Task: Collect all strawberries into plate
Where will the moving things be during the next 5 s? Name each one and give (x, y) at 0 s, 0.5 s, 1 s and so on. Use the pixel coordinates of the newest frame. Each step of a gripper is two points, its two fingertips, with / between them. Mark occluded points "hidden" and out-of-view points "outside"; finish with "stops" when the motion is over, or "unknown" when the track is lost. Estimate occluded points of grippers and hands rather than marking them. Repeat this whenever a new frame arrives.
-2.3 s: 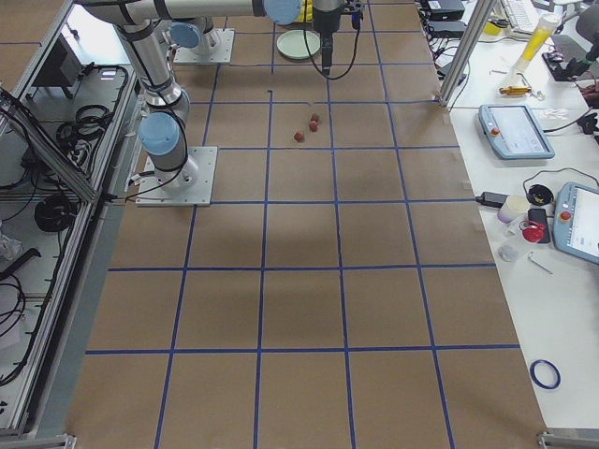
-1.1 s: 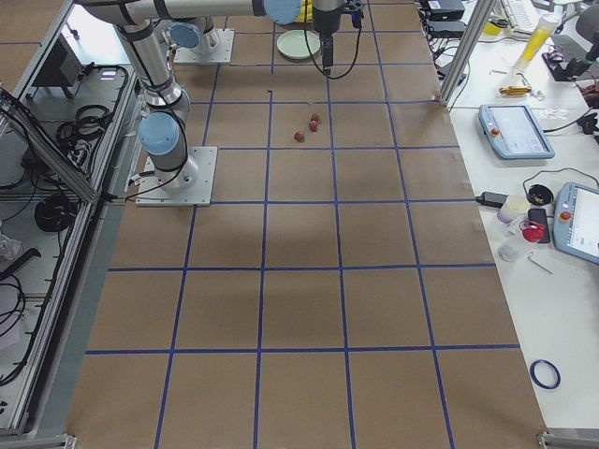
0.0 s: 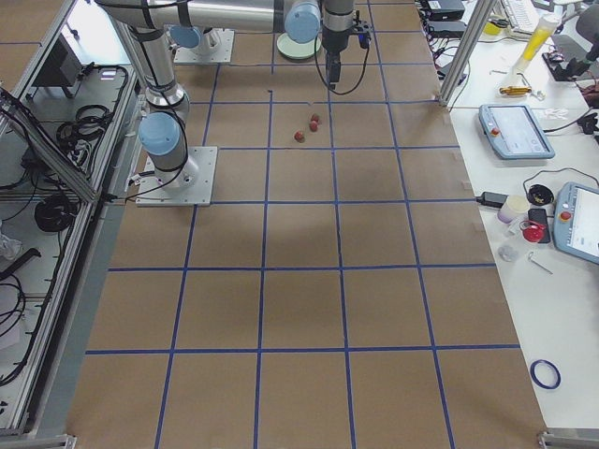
red strawberry: (299, 137) (299, 137) (299, 137) (299, 133) (303, 117) (305, 107) hidden hidden hidden hidden hidden
robot's right gripper: (329, 70)/(331, 88) (321, 102)/(323, 120) (297, 124)/(300, 141) (296, 128)/(299, 144) (305, 128)/(305, 134) (301, 94)/(301, 100) (296, 80)/(296, 87) (301, 78)/(301, 93) (316, 103)/(318, 119) (319, 119)/(310, 134) (324, 118)/(309, 130)

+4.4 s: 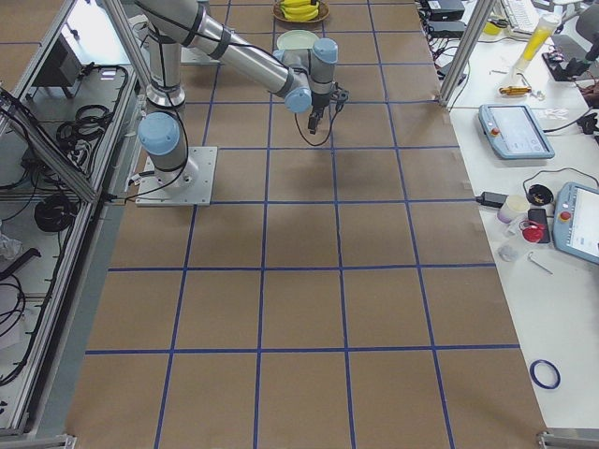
red strawberry: (313, 126) (313, 126) (313, 126) (312, 123) (308, 110) (304, 97) (301, 86) hidden hidden hidden hidden
red strawberry: hidden hidden hidden hidden hidden hidden (312, 118) (312, 118) (312, 118) (310, 110) (308, 100)
robot's right gripper: (319, 117)/(313, 132) (324, 119)/(308, 131) (323, 119)/(307, 129) (317, 122)/(306, 129) (324, 115)/(319, 120) (314, 84)/(311, 90) (300, 85)/(298, 91) (310, 85)/(305, 100) (317, 102)/(314, 117) (315, 109)/(313, 122) (316, 112)/(315, 117)

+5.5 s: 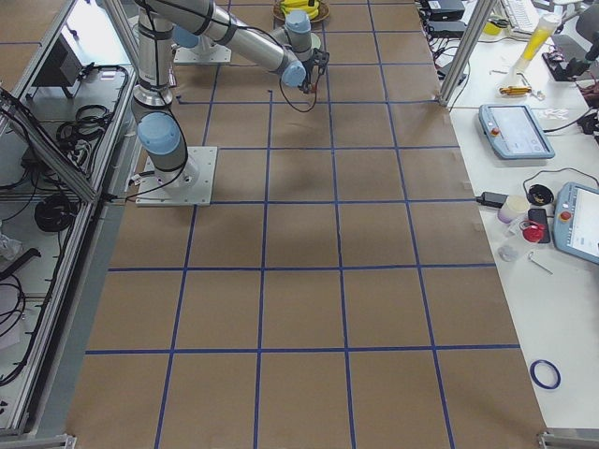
red strawberry: (305, 89) (298, 92) (294, 94) stops
robot's left gripper: outside/(309, 6) outside/(309, 6) outside/(309, 6) outside/(310, 6) outside/(310, 8) (308, 2)/(310, 14) (300, 35)/(301, 47) (295, 63)/(296, 74) (294, 71)/(294, 81) (292, 75)/(293, 80) (302, 58)/(303, 63)
robot's right gripper: (307, 87)/(305, 93) (295, 85)/(292, 94) (304, 81)/(301, 97) (319, 73)/(320, 91) (324, 55)/(326, 74) stops

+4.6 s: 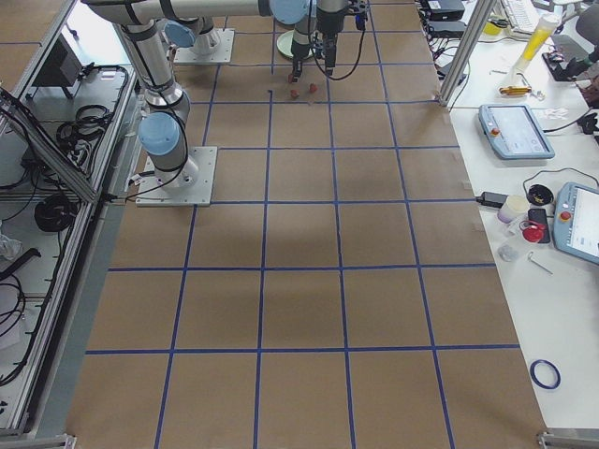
red strawberry: (292, 78) (291, 69) (291, 60) (290, 51) (291, 51) (292, 51) (292, 51) (292, 51) (292, 51) (292, 51) hidden
red strawberry: (313, 88) (313, 88) (313, 88) (313, 88) (313, 86) (314, 83) (310, 77) (300, 65) (291, 53) (285, 47) (285, 47)
robot's left gripper: (292, 75)/(293, 80) (303, 55)/(304, 59) (296, 39)/(296, 46) (307, 45)/(312, 57) (312, 71)/(319, 82) (311, 83)/(315, 91) (313, 65)/(314, 70) (302, 39)/(302, 44) (298, 40)/(300, 51) (299, 65)/(305, 78) (294, 85)/(300, 98)

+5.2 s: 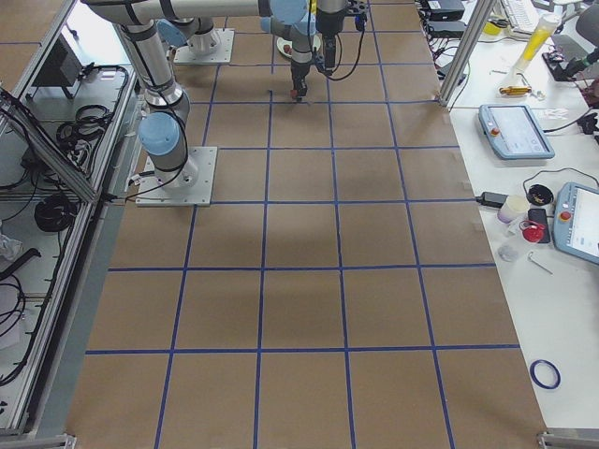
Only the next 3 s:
red strawberry: (294, 94) (302, 81) (303, 68) (303, 55) (303, 48) stops
robot's left gripper: (294, 90)/(298, 99) (301, 81)/(303, 86) (307, 46)/(307, 51) (301, 36)/(302, 44) (316, 9)/(317, 22) outside outside

